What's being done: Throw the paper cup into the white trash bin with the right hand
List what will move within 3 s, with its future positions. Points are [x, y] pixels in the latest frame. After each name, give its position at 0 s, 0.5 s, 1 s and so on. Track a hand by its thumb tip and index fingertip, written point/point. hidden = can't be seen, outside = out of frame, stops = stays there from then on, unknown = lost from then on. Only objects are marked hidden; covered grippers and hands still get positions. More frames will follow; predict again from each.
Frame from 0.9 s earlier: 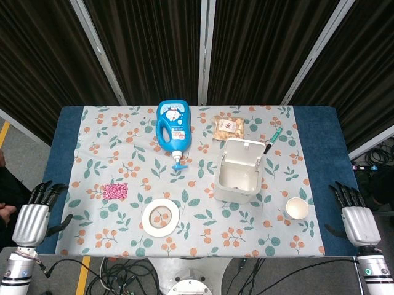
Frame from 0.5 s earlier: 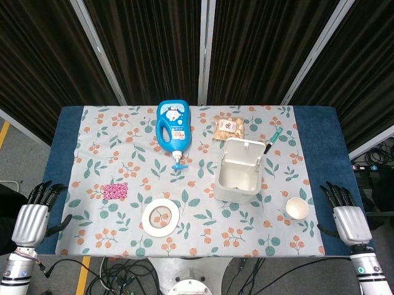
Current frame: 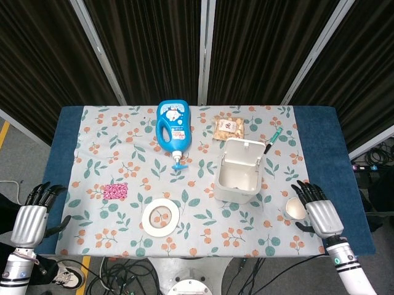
white paper cup: [296, 209] [294, 209] [296, 206] [279, 186] [247, 175] [236, 173] [232, 173]
right robot hand: [295, 223]/[291, 185] [290, 220]/[285, 194] [289, 215]/[285, 196] [274, 196]/[268, 176] [247, 186]/[236, 158] [271, 194]/[265, 159] [294, 201]/[293, 162]

